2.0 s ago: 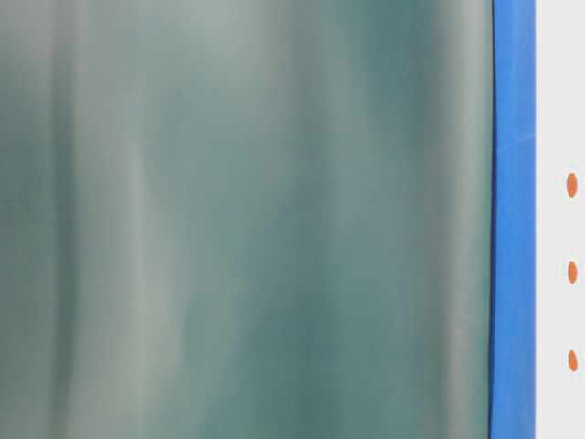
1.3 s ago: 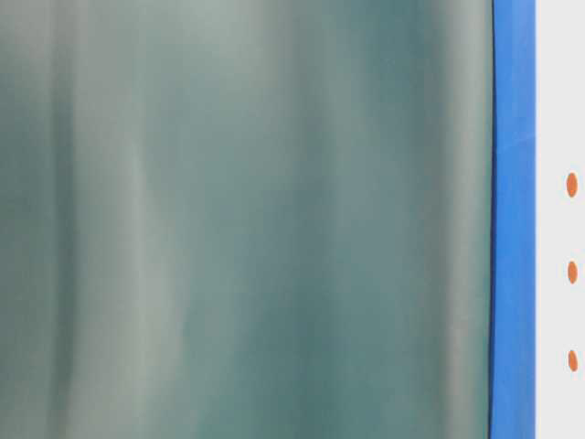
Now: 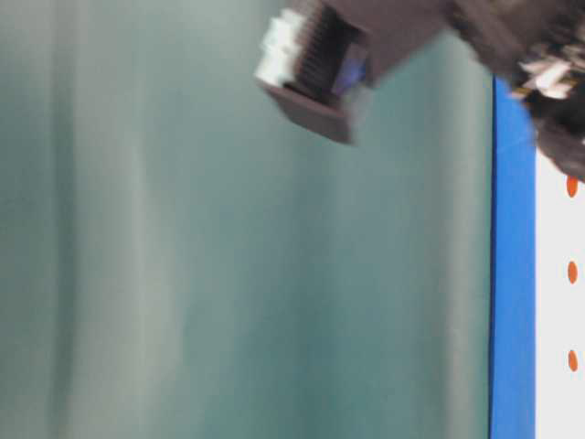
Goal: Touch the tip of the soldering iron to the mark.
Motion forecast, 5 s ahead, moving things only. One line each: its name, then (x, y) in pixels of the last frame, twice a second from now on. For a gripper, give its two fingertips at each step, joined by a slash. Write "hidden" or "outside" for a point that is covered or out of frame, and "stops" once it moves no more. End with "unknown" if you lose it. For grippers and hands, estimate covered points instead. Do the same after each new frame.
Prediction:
red-handled soldering iron: hidden hidden hidden hidden (389, 218) (403, 208) (420, 196) (434, 185) (440, 181) (441, 186) (512, 214)
black robot gripper: outside outside outside outside (424, 177)/(408, 185) (429, 173)/(415, 178) (436, 167)/(425, 170) (446, 157)/(437, 159) (452, 152)/(443, 155) (453, 156)/(444, 159) (524, 187)/(513, 189)

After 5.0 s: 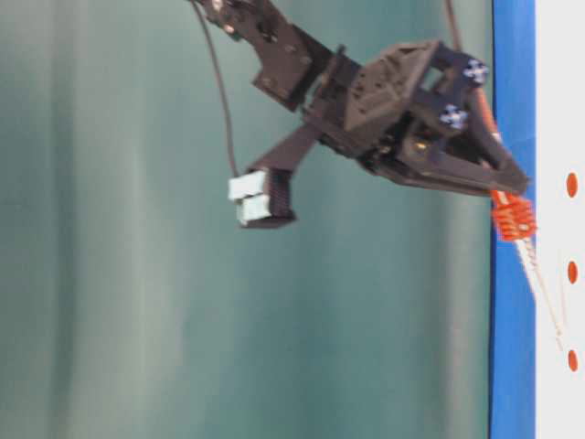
red-handled soldering iron: (514, 215) (531, 221) (531, 221) (531, 221) (466, 216) (379, 211) (355, 182) (366, 133) (368, 123) (375, 123) (457, 128)
black robot gripper: (526, 187)/(515, 189) (546, 190)/(534, 193) (546, 190)/(534, 193) (546, 190)/(534, 193) (480, 185)/(469, 188) (394, 180)/(384, 183) (371, 150)/(361, 154) (380, 99)/(370, 104) (382, 88)/(372, 93) (388, 89)/(378, 95) (468, 94)/(456, 101)

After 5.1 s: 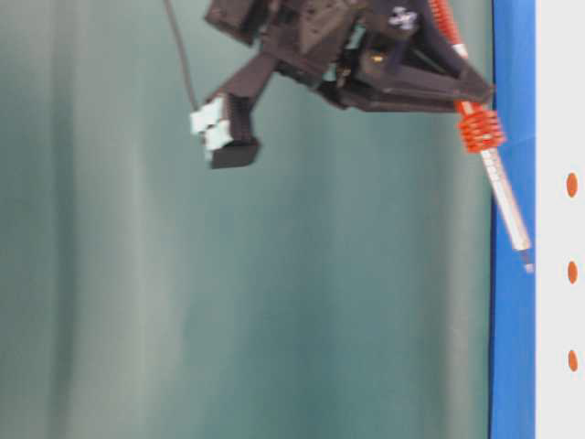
red-handled soldering iron: (481, 130) (522, 132) (531, 134) (530, 134) (528, 134) (503, 138) (427, 144) (351, 151) (337, 81) (339, 46) (341, 44)
black robot gripper: (491, 95)/(479, 102) (535, 95)/(521, 103) (544, 96)/(530, 104) (543, 96)/(529, 104) (540, 97)/(527, 105) (515, 103)/(503, 111) (441, 110)/(429, 117) (366, 118)/(356, 122) (352, 46)/(342, 52) (353, 10)/(342, 17) (355, 8)/(345, 15)

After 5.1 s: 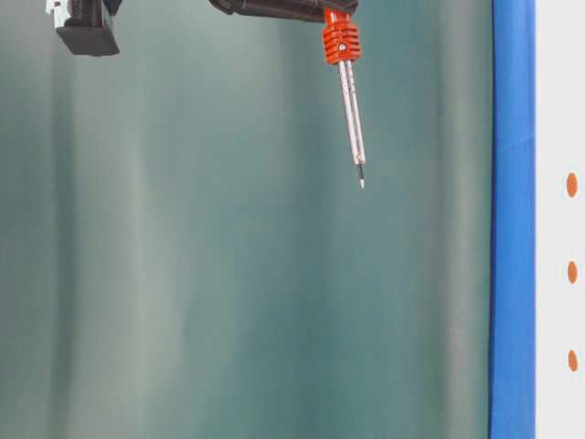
red-handled soldering iron: (342, 44) (384, 41) (425, 39) (462, 39) (493, 43) (524, 47) (536, 48) (536, 48) (480, 48) (390, 48) (377, 31)
black robot gripper: (356, 7)/(346, 15) (395, 4)/(385, 12) (435, 2)/(425, 10) (472, 1)/(461, 11) (505, 5)/(493, 14) (538, 8)/(524, 18) (550, 9)/(537, 19) (550, 9)/(537, 19) (495, 10)/(482, 19) (405, 11)/(394, 19) (395, 10)/(383, 19)

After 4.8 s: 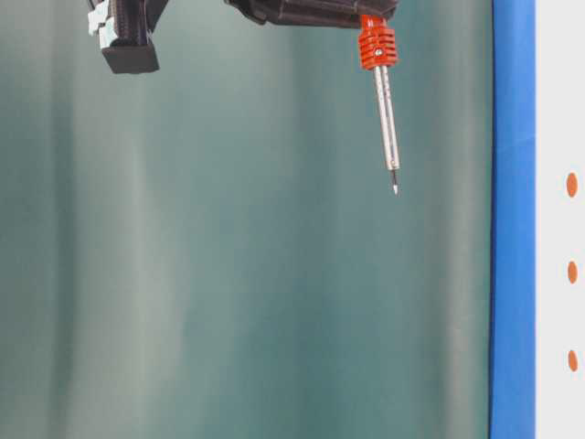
red-handled soldering iron: (378, 48) (375, 9) (433, 77) (448, 189) (464, 301) hidden hidden hidden hidden hidden hidden
black robot gripper: (395, 10)/(383, 19) outside outside outside (505, 258)/(472, 251) outside outside outside outside (533, 209)/(464, 218) (438, 220)/(417, 218)

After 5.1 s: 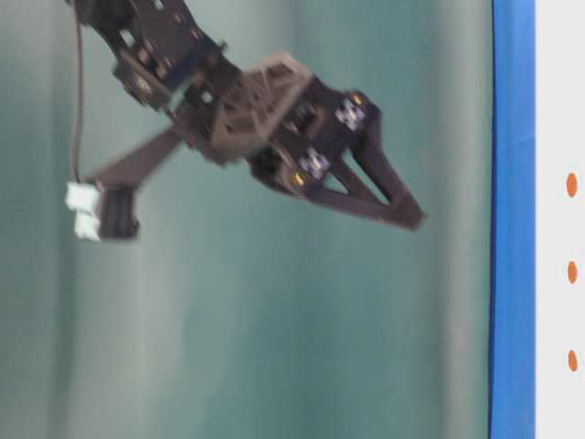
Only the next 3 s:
black robot gripper: (420, 222)/(408, 219) (271, 19)/(260, 28) outside outside outside outside outside

